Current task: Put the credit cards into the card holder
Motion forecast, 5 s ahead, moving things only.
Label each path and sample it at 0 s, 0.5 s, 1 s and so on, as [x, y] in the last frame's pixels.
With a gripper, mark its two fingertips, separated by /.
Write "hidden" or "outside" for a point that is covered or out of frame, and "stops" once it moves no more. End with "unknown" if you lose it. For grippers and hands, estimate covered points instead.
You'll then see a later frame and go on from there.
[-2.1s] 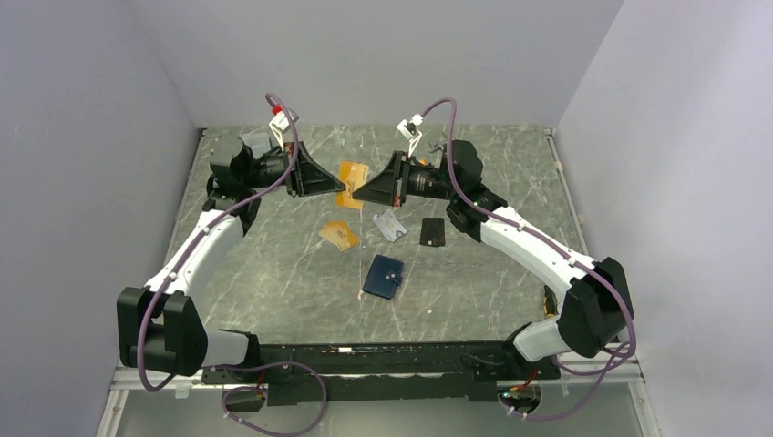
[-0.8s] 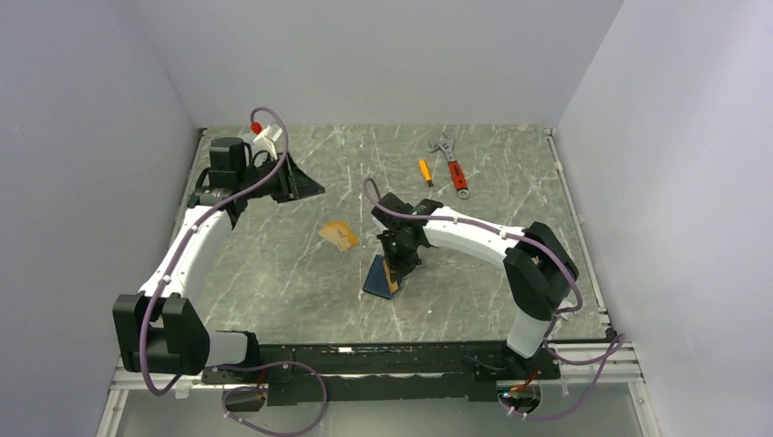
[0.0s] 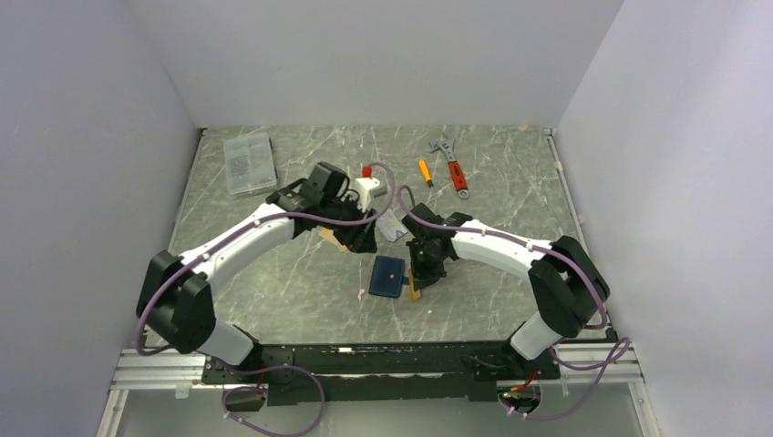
orange credit card: [413, 284] [415, 281] [417, 284] [419, 285] [421, 286] [422, 286] [424, 286] [412, 258] [392, 257] [401, 270] [407, 261]
blue card holder: [388, 276] [387, 275] [386, 275] [387, 276] [382, 275] [373, 272] [365, 270] [364, 270] [365, 270] [377, 269] [385, 267]
robot's left gripper: [366, 239]/[375, 249] [381, 244]/[398, 265] [389, 247]/[405, 272] [393, 250]/[407, 276] [394, 247]/[405, 273] [382, 243]/[390, 271] [361, 234]/[371, 261] [338, 231]/[352, 256] [335, 245]/[344, 270] [357, 248]/[360, 275] [355, 239]/[359, 267]
robot's right gripper: [417, 287]/[417, 287] [419, 286]/[419, 286] [421, 288]/[421, 288] [423, 289]/[423, 290] [426, 291]/[426, 291] [427, 290]/[427, 291] [427, 291]/[428, 291] [418, 261]/[419, 262] [394, 262]/[395, 262] [404, 273]/[405, 273] [410, 267]/[411, 267]

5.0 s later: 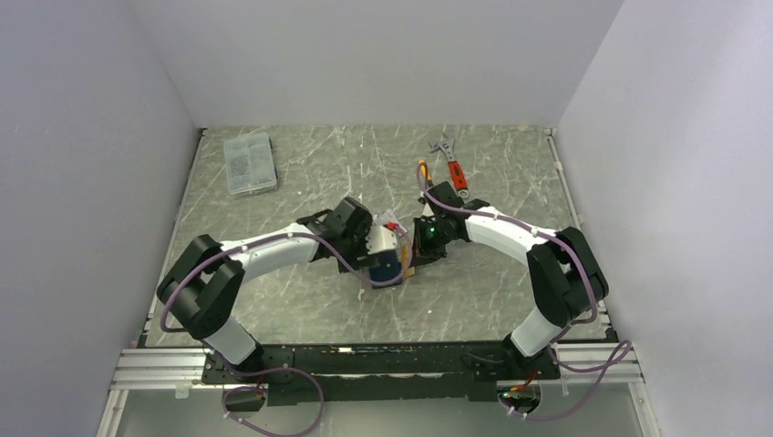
orange credit card: [407, 260] [406, 253] [418, 261] [426, 273] [428, 273] hidden [430, 278] stops
blue card holder: [385, 267] [386, 268] [391, 270] [401, 275] stops
robot's left gripper: [352, 235]/[356, 262] [362, 227]/[365, 254] [377, 224]/[379, 250] [383, 222]/[386, 247] [406, 246]/[412, 274] [414, 253]/[420, 280] [411, 246]/[416, 273] [403, 236]/[408, 264] [401, 237]/[407, 267] [412, 251]/[420, 279] [407, 253]/[414, 282]
robot's right gripper: [409, 265]/[409, 265] [407, 256]/[407, 256] [423, 270]/[423, 270] [430, 277]/[431, 277] [430, 279]/[431, 279] [432, 280]/[432, 280] stops

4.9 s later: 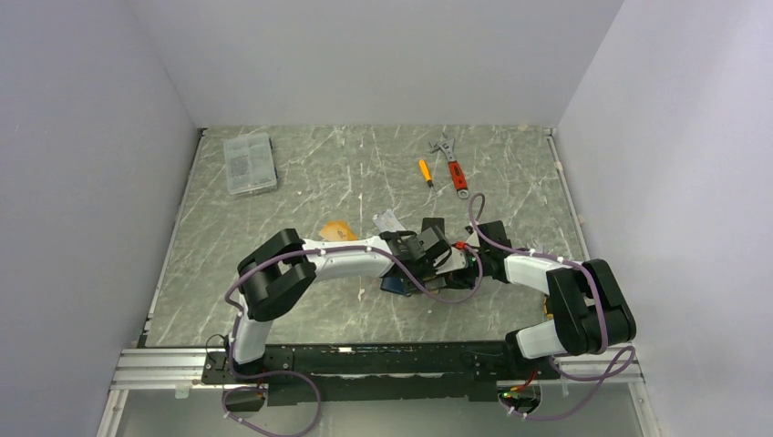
robot's left gripper: [407, 254]/[414, 282] [405, 247]/[411, 276] [395, 241]/[402, 270] [380, 227]/[389, 254] [367, 228]/[375, 253] [376, 241]/[385, 262] [394, 259]/[401, 278] [400, 262]/[407, 281] stops

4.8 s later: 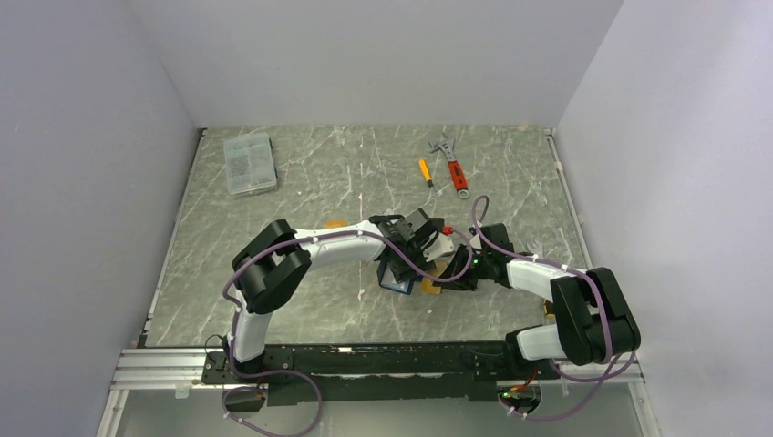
orange credit card: [432, 279] [432, 279] [432, 279] [432, 278] [432, 277] [433, 276] [433, 275] [430, 266] [420, 258] [409, 260] [402, 263]
robot's left gripper: [400, 261]/[406, 278] [401, 262]/[407, 279] [404, 256]/[406, 277] [388, 240]/[391, 264] [366, 229]/[375, 251] [354, 231]/[366, 250] [357, 243]/[370, 262] [359, 243]/[369, 255] stops
robot's right gripper: [437, 284]/[437, 284] [437, 284]/[437, 284] [437, 284]/[437, 284] [437, 284]/[437, 284] [437, 284]/[437, 284] [438, 283]/[438, 284] [439, 280]/[440, 280] [434, 275]/[434, 275] [420, 262]/[420, 263] [409, 265]/[409, 265] [406, 271]/[406, 271]

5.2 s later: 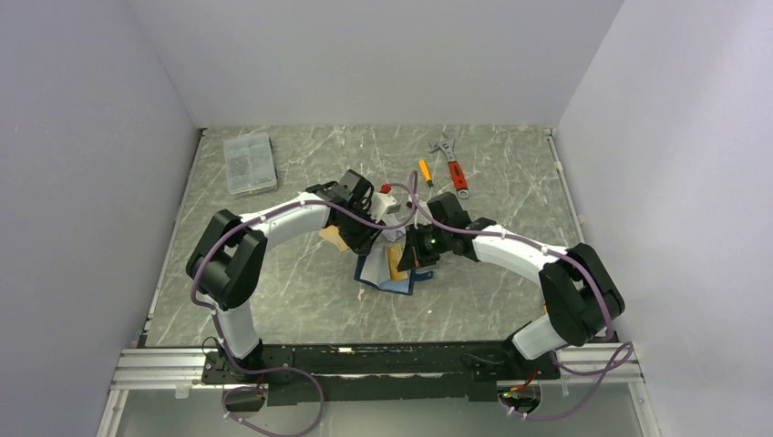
orange credit card: [397, 262] [387, 270] [381, 272] [379, 277] [380, 291] [384, 290] [392, 284] [395, 279] [396, 278] [397, 277] [402, 272]
robot's left gripper: [362, 246]/[368, 253] [356, 241]/[367, 251] [357, 256]/[367, 261] [354, 262]/[364, 267] [355, 258]/[364, 263] [350, 261]/[366, 268] [349, 215]/[366, 229] [306, 181]/[328, 200] [328, 228]/[348, 251] [323, 226]/[346, 246] [329, 239]/[354, 255]
robot's right gripper: [399, 268]/[399, 268] [389, 275]/[389, 275] [383, 276]/[384, 276] [382, 278]/[382, 278] [384, 297]/[385, 297] [386, 294]/[386, 294] [398, 289]/[399, 289] [399, 283]/[400, 283] [399, 282]/[400, 282] [400, 281]/[401, 281] [404, 276]/[404, 276]

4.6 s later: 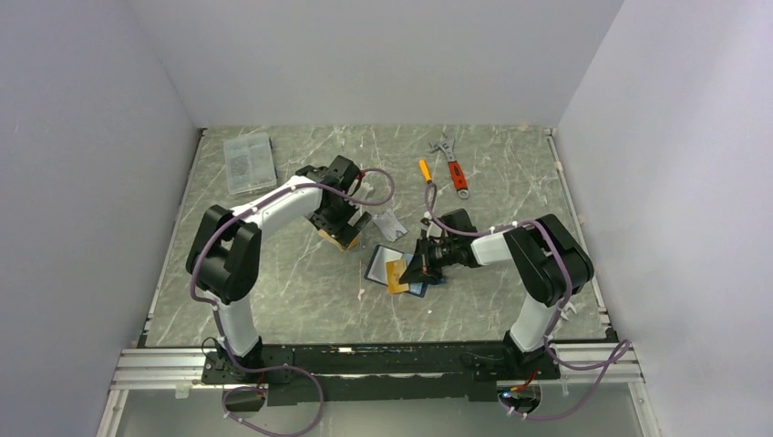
orange credit card: [397, 276] [403, 271] [410, 264] [411, 266] [407, 266] [403, 266] [420, 273] [434, 279] [432, 281] [428, 282] [425, 284]
robot's left gripper: [322, 229]/[346, 248] [332, 242]/[356, 257] [356, 259]/[378, 266] [372, 261]/[392, 263] [377, 258]/[397, 260] [379, 261]/[387, 262] [382, 261]/[382, 261] [375, 259]/[375, 259] stops
robot's right gripper: [401, 281]/[401, 281] [404, 275]/[404, 275] [411, 266]/[411, 266] [412, 271]/[412, 271] [402, 271]/[402, 271] [403, 269]/[403, 270] [425, 272]/[425, 272] [435, 289]/[436, 289] [434, 283]/[434, 283] [429, 286]/[429, 286] [427, 289]/[427, 289]

